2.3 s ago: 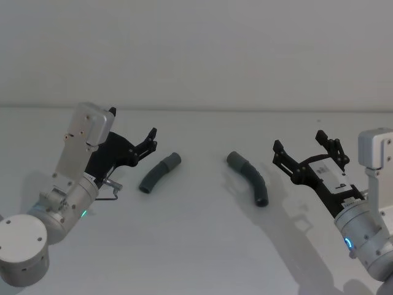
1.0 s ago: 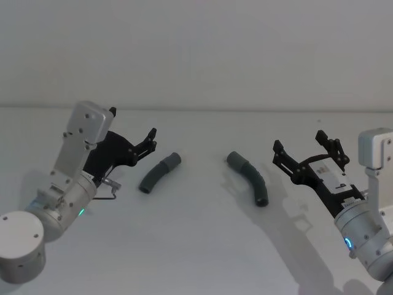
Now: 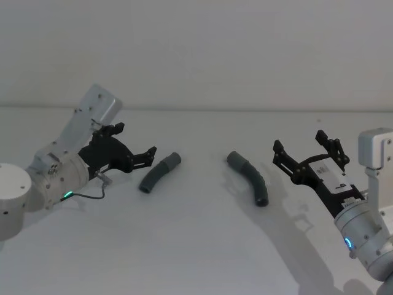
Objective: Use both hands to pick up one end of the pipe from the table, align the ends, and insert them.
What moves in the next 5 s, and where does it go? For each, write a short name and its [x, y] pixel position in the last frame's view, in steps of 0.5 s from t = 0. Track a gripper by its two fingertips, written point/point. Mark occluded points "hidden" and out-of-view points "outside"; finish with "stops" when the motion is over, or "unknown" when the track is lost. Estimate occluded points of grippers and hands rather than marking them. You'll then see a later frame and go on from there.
gray pipe with translucent connector: [160, 171] [160, 171] [160, 171] [160, 171] [160, 171] [160, 171] [160, 171] [158, 169] [156, 167] stops
robot's left gripper: [124, 124]/[154, 149] [131, 133]/[160, 158] [138, 136]/[166, 161] [142, 139]/[170, 162] [145, 140]/[173, 163] [146, 143]/[174, 165] [146, 143]/[174, 165] [150, 146]/[170, 162] [155, 151]/[164, 158] stops

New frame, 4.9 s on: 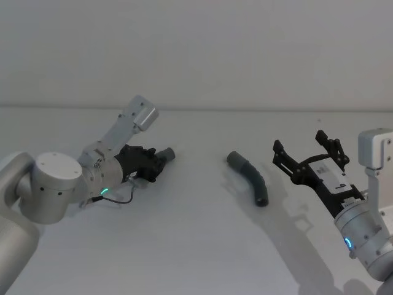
gray pipe with translucent connector: [154, 165] [157, 167] [158, 169] stops
robot's left gripper: [156, 151]/[164, 158] [151, 147]/[170, 162] [146, 143]/[174, 165] [152, 143]/[179, 165] [156, 147]/[182, 169] [159, 153]/[180, 171] [164, 159]/[174, 167] stops
robot's right gripper: [277, 143]/[318, 133] [277, 143]/[318, 133] [277, 143]/[318, 133] [277, 143]/[318, 133] [277, 143]/[318, 133] [277, 143]/[318, 133] [277, 143]/[318, 133] [276, 142]/[317, 131] [255, 142]/[292, 124] [241, 153]/[274, 133] [235, 158]/[268, 142]

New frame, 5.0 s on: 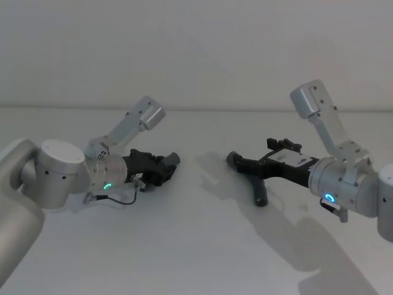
gray pipe with translucent connector: [160, 170] [160, 170] [160, 170] [160, 170] [160, 170] [160, 170] [160, 170] [160, 170] [163, 166] [160, 161] [156, 157]
gray corrugated pipe: [251, 176] [251, 176] [251, 176] [251, 176] [251, 176] [249, 176] [246, 178] [245, 179] [245, 170] stops
robot's left gripper: [164, 160]/[173, 168] [164, 160]/[173, 168] [164, 160]/[173, 168] [164, 160]/[173, 168] [164, 160]/[173, 168] [164, 160]/[173, 168] [164, 160]/[173, 168] [164, 160]/[173, 168] [166, 157]/[175, 165] [174, 140]/[183, 149] [171, 133]/[179, 144]
robot's right gripper: [235, 158]/[268, 142] [235, 166]/[266, 152] [234, 175]/[266, 162] [233, 180]/[264, 167] [233, 186]/[263, 173] [235, 187]/[260, 175] [242, 184]/[254, 179] [244, 183]/[253, 179] [244, 176]/[252, 172] [241, 154]/[249, 148] [240, 155]/[247, 146]

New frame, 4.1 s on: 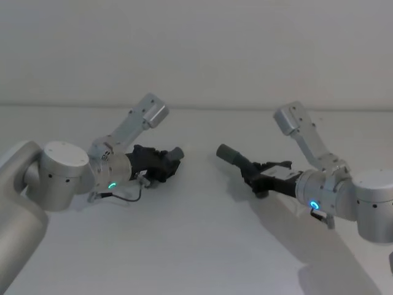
gray pipe with translucent connector: [163, 165] [159, 160] [155, 156] [151, 151] [149, 162] [149, 168] [149, 168] [150, 168] [149, 167] stops
gray corrugated pipe: [244, 167] [245, 169] [246, 172] [247, 174] [248, 176] [245, 175] [242, 175] [238, 174] [235, 172] [231, 170] [225, 168]
robot's left gripper: [168, 154]/[177, 162] [174, 138]/[183, 147] [170, 134]/[177, 145] [162, 138]/[167, 151] [161, 152]/[164, 166] [164, 159]/[165, 174] [165, 159]/[166, 174] [165, 158]/[167, 173] [164, 157]/[165, 172] stops
robot's right gripper: [243, 171]/[252, 167] [240, 153]/[248, 147] [241, 157]/[247, 149] [251, 178]/[254, 168] [252, 182]/[255, 171] [249, 181]/[252, 169] [245, 181]/[249, 170] [241, 180]/[245, 170] [238, 179]/[242, 168] [234, 175]/[238, 165] [228, 174]/[232, 163]

